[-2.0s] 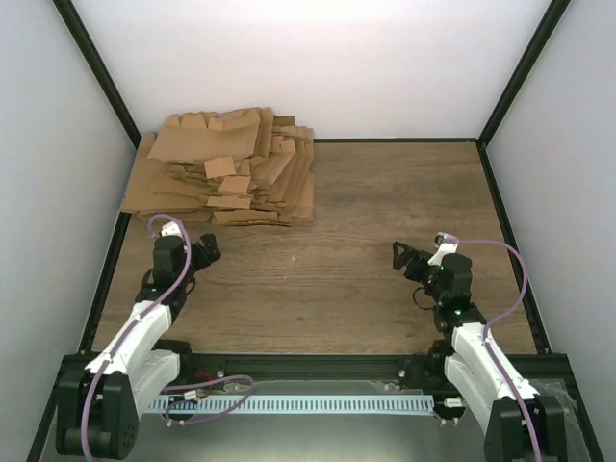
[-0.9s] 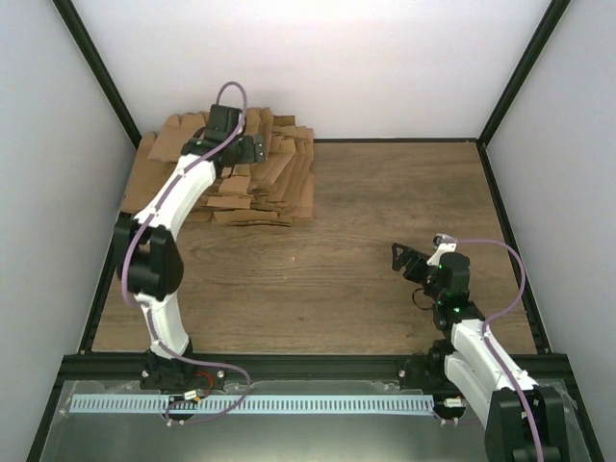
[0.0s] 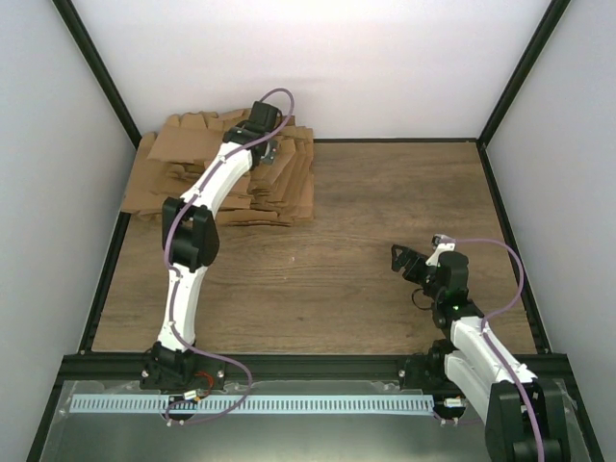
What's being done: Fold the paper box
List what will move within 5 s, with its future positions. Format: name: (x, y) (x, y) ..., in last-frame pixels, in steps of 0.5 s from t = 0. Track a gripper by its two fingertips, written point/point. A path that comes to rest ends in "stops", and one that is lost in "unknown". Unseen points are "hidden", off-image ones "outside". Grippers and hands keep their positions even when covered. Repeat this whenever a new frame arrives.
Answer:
brown cardboard box blank: (205, 140) (205, 140) (207, 139) (211, 124) (273, 206) (321, 269) (321, 269) (321, 269) (320, 269) (319, 269) (317, 254)
robot's left gripper: (233, 141)/(259, 148) (239, 141)/(245, 143) (241, 139)/(242, 139) (224, 102)/(224, 102) (306, 210)/(307, 210) (275, 240)/(307, 246) (239, 248)/(269, 241) (240, 248)/(267, 240) (248, 248)/(269, 242) (248, 247)/(269, 241) (237, 228)/(261, 224)
robot's right gripper: (393, 246)/(419, 257) (393, 247)/(419, 257) (393, 247)/(419, 258) (393, 247)/(419, 257) (393, 243)/(418, 256) (382, 240)/(404, 257) (387, 253)/(405, 269) (370, 290)/(385, 303) (367, 293)/(374, 300) (369, 295)/(373, 298) (377, 265)/(378, 265)

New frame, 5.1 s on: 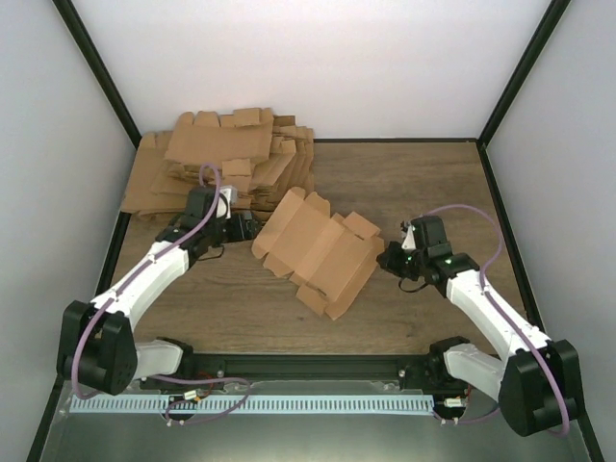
brown cardboard box blank: (317, 250) (320, 249) (317, 254) (315, 258) (313, 260) (313, 260) (325, 269) (344, 264) (346, 244) (344, 229) (341, 237)
robot's left gripper: (236, 225)/(261, 221) (276, 232)/(298, 241) (296, 237)/(317, 251) (322, 232)/(339, 257) (332, 220)/(345, 244) (340, 221)/(343, 226) (339, 218)/(339, 219) (318, 210)/(318, 210) (287, 228)/(287, 228) (285, 236)/(285, 236) (281, 254)/(281, 254)
robot's right gripper: (378, 258)/(378, 259) (376, 246)/(377, 247) (372, 249)/(373, 249) (368, 251)/(369, 251) (366, 250)/(367, 250) (366, 249)/(367, 250) (371, 242)/(383, 243) (367, 222)/(393, 224) (366, 216)/(390, 222) (362, 228)/(380, 243) (355, 220)/(365, 235)

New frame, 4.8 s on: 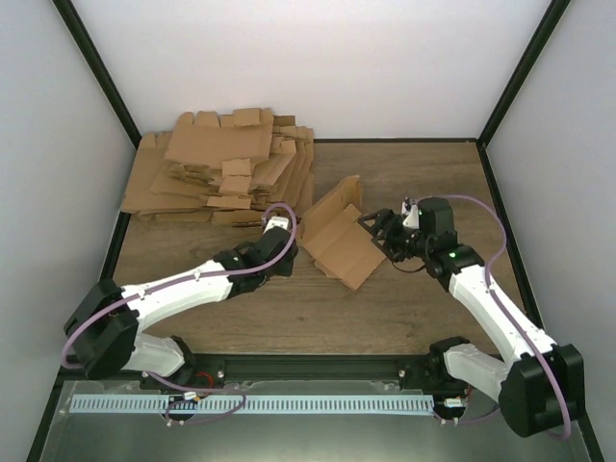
brown cardboard box blank: (341, 235) (343, 241) (344, 246) (345, 250) (341, 250) (340, 258) (349, 263) (364, 260) (357, 265) stops
robot's left gripper: (283, 249)/(283, 249) (279, 262)/(280, 262) (282, 268)/(282, 268) (282, 269)/(283, 269) (277, 268)/(287, 273) (274, 244)/(295, 250) (299, 250)/(316, 257) (304, 241)/(322, 251) (307, 244)/(328, 259) (305, 245)/(330, 262) (311, 247)/(337, 262)
robot's right gripper: (359, 220)/(372, 238) (346, 208)/(358, 226) (330, 199)/(343, 218) (325, 201)/(336, 215) (328, 211)/(329, 212) (331, 230)/(331, 230) (344, 237)/(345, 237) (361, 226)/(362, 227) (346, 235)/(347, 236) (343, 233)/(343, 233) (341, 234)/(342, 235)

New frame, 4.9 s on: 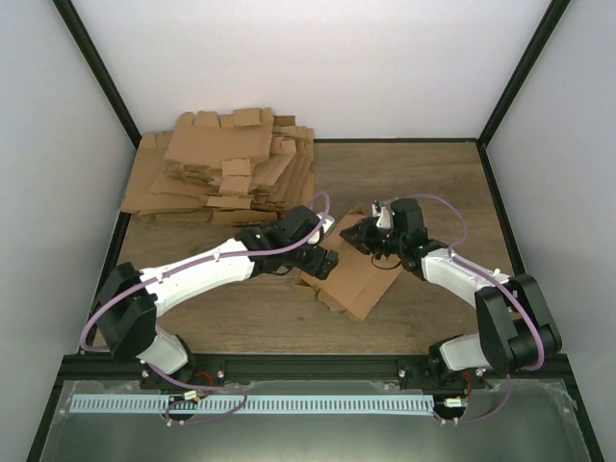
brown cardboard box blank: (353, 264) (350, 269) (348, 272) (347, 272) (347, 272) (344, 273) (341, 275) (337, 281) (330, 291) (330, 297) (330, 298)
robot's left gripper: (310, 246)/(337, 262) (313, 250)/(336, 263) (311, 246)/(336, 260) (314, 253)/(333, 264) (309, 246)/(337, 262) (318, 252)/(336, 262) (316, 253)/(332, 263) (313, 259)/(327, 268) (305, 268)/(320, 278) stops
robot's right gripper: (341, 234)/(342, 235) (340, 237)/(341, 238) (340, 243)/(341, 244) (340, 244)/(342, 245) (340, 245)/(342, 246) (340, 246)/(342, 247) (341, 248)/(346, 251) (361, 245)/(369, 249) (368, 261)/(377, 266) (360, 251)/(374, 251) (354, 257)/(368, 255)

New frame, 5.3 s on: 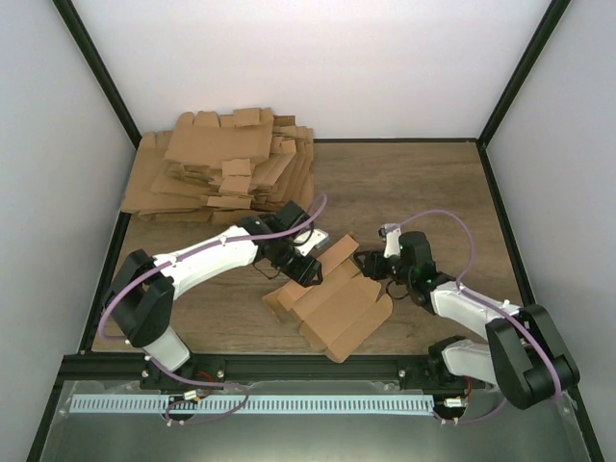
robot's right gripper: (354, 255)/(369, 253) (360, 250)/(375, 251) (354, 242)/(370, 242) (349, 245)/(365, 244) (354, 249)/(359, 249) (353, 251)/(364, 250) (353, 251)/(363, 250) (345, 243)/(354, 241) (353, 243)/(354, 243) (356, 257)/(357, 257) (356, 253)/(366, 253)

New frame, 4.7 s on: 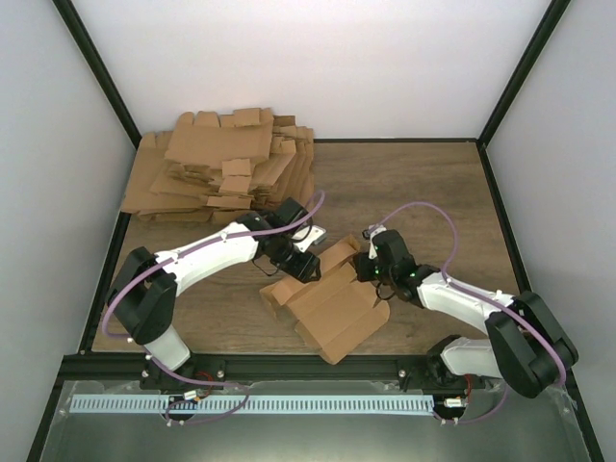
robot's right gripper: (354, 259)/(360, 258) (356, 248)/(369, 247) (351, 243)/(366, 242) (346, 246)/(358, 244) (347, 250)/(361, 248) (341, 253)/(360, 249) (339, 251)/(360, 247) (342, 251)/(358, 248) (346, 251)/(352, 250) (344, 245)/(353, 243) (347, 249)/(347, 249)

